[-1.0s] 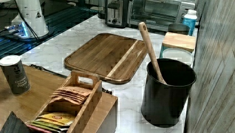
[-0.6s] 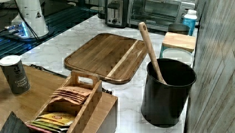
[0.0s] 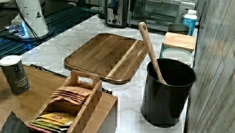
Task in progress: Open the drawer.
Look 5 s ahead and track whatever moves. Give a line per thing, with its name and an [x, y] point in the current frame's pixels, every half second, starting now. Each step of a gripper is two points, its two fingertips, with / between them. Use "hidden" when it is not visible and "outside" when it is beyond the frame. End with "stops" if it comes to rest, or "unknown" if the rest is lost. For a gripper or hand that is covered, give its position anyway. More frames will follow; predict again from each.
wooden drawer with black handle: [48, 104] [48, 104] [48, 104] [48, 104] [48, 104] [48, 104] [48, 104] [49, 103] [51, 101] [61, 91] [72, 81]
black robot gripper: [90, 8]/[113, 6] [85, 29]/[107, 26] [78, 48]/[100, 43] [71, 63]/[93, 57] [64, 78]/[85, 72] [65, 80]/[87, 73] [66, 82]/[88, 75] [67, 81]/[90, 75] [69, 78]/[91, 73] [80, 69]/[100, 65] [91, 60]/[108, 56]

